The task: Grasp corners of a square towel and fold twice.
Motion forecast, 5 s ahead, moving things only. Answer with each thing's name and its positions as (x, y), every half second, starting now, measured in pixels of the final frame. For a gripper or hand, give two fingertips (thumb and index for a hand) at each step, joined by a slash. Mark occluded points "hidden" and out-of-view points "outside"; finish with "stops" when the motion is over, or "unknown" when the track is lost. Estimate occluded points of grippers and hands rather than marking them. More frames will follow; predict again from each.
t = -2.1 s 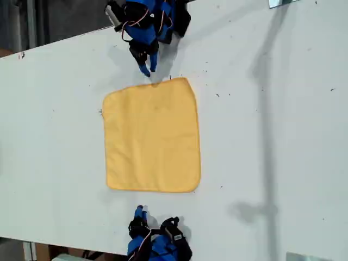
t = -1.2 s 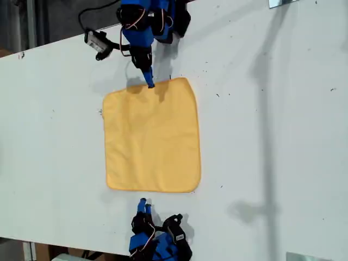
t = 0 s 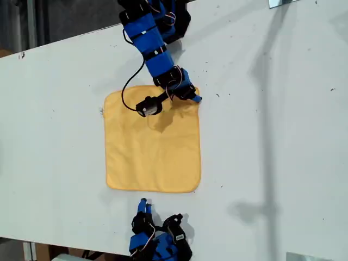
yellow towel: (152, 139) (153, 139) (153, 139) (154, 139) (150, 138) (133, 140) (115, 142) (110, 143) (113, 143) (119, 142) (121, 142)
right gripper: (201, 100)/(195, 95) (196, 94)/(195, 91) (196, 94)/(195, 91) (195, 94)/(193, 91) (176, 94)/(175, 91) (137, 96)/(137, 94) (98, 98)/(99, 96) (86, 100)/(87, 98) (92, 102)/(93, 99) (111, 100)/(111, 97) (120, 98)/(120, 95)
left gripper: (144, 199)/(149, 204) (162, 197)/(166, 203) (187, 185)/(189, 194) (193, 184)/(193, 187) (183, 178)/(182, 181) (142, 184)/(143, 187) (102, 190)/(103, 193) (89, 193)/(92, 196) (96, 194)/(98, 196) (109, 190)/(111, 192) (120, 186)/(122, 189)
hand on the right: outside outside outside outside outside outside (305, 33)/(299, 17) (317, 33)/(313, 19) (338, 33)/(336, 23) (345, 33)/(341, 30) outside

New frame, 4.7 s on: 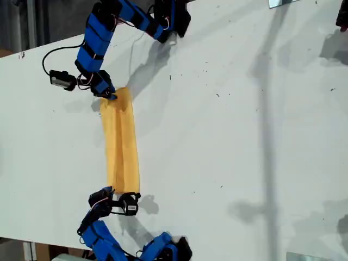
yellow towel: (120, 142) (121, 142) (121, 142) (121, 142) (121, 142) (121, 142) (121, 142) (121, 142) (121, 142) (119, 135) (116, 120)
right gripper: (115, 98)/(115, 96) (122, 98)/(122, 95) (123, 104)/(123, 95) (121, 106)/(122, 92) (118, 100)/(117, 88) (119, 102)/(119, 90) (119, 102)/(119, 89) (117, 102)/(118, 87) (116, 101)/(116, 85) (114, 93)/(115, 83) (108, 78)/(109, 72)
left gripper: (112, 188)/(114, 190) (124, 186)/(126, 189) (126, 184)/(129, 191) (126, 185)/(131, 194) (123, 191)/(129, 200) (122, 184)/(129, 197) (124, 185)/(132, 199) (128, 193)/(137, 204) (132, 201)/(142, 210) (134, 204)/(145, 212) (134, 204)/(145, 211)
hand on the right: (346, 31)/(341, 29) outside outside outside outside outside outside outside (338, 41)/(336, 30) (339, 26)/(339, 16) outside

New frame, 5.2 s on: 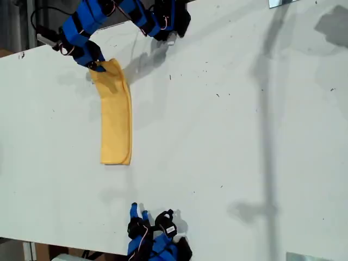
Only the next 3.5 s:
yellow towel: (114, 113) (112, 124) (113, 138) (114, 138) (117, 139) stops
right gripper: (104, 70)/(105, 65) (96, 113)/(95, 109) (107, 148)/(106, 144) (111, 150)/(110, 146) (110, 155)/(109, 145) (117, 122)/(119, 110) (132, 85)/(135, 77) (139, 74)/(141, 71)
hand on the right: outside (343, 73)/(339, 41) (347, 95)/(342, 80) (334, 109)/(328, 83) (335, 100)/(326, 88) outside outside outside

